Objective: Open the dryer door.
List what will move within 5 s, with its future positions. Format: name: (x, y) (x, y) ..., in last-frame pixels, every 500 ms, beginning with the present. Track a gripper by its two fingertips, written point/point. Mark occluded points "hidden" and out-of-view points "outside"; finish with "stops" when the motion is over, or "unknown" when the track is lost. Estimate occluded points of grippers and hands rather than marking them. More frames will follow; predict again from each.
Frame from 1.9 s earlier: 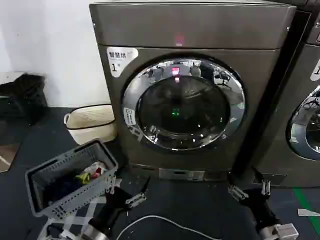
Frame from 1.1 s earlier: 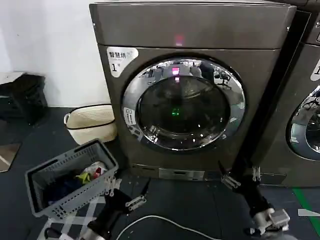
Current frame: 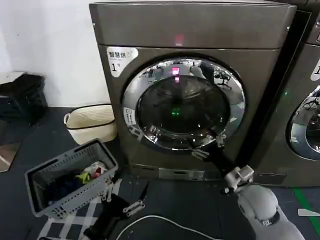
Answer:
round chrome-rimmed dryer door: (183, 104) (183, 104) (183, 104) (183, 104) (183, 104) (183, 104) (183, 104) (183, 104) (182, 106) (181, 111) (184, 119)
left gripper: (120, 170)/(149, 181) (119, 171)/(148, 181) (118, 172)/(146, 181) (115, 172)/(144, 181) (114, 171)/(143, 181) (114, 171)/(142, 181) (114, 172)/(142, 181) (114, 172)/(141, 182) (113, 170)/(139, 181) (82, 169)/(113, 183) (67, 158)/(97, 168)
right gripper: (187, 139)/(208, 128) (173, 134)/(193, 123) (160, 132)/(179, 119) (145, 130)/(163, 117) (131, 130)/(150, 116) (129, 130)/(146, 115) (126, 130)/(142, 115) (122, 132)/(136, 116) (121, 138)/(134, 121) (123, 152)/(134, 130) (134, 172)/(140, 143)

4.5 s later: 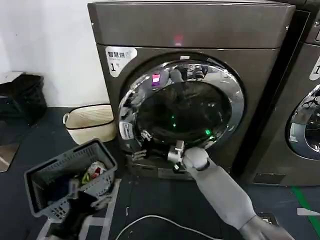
round chrome-rimmed dryer door: (181, 111) (184, 119) (187, 127) (192, 137) (198, 145) (204, 151) (213, 155) (230, 160) (273, 161) (282, 154) (292, 148)
left gripper: (82, 169)/(113, 183) (67, 158)/(97, 168) (52, 146)/(80, 153) (61, 137)/(85, 147) (95, 138)/(117, 152) (132, 142)/(151, 160) (166, 146)/(183, 169) (193, 148)/(209, 173) (222, 144)/(237, 170) (231, 143)/(247, 168) (241, 141)/(257, 165)
right gripper: (123, 152)/(134, 130) (134, 172)/(140, 143) (144, 192)/(145, 156) (164, 209)/(159, 168) (192, 207)/(188, 169) (236, 201)/(243, 170) outside outside outside outside outside

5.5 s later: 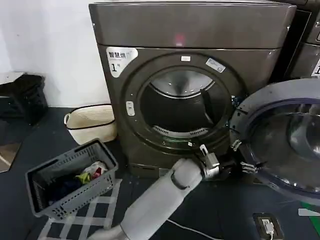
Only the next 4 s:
left gripper: (251, 140)/(267, 162) (267, 145)/(283, 170) (229, 154)/(238, 187) (174, 153)/(177, 178) (118, 168)/(122, 181) (94, 173)/(95, 179) (86, 178)/(88, 184) (80, 180)/(83, 187) (75, 182)/(79, 189)

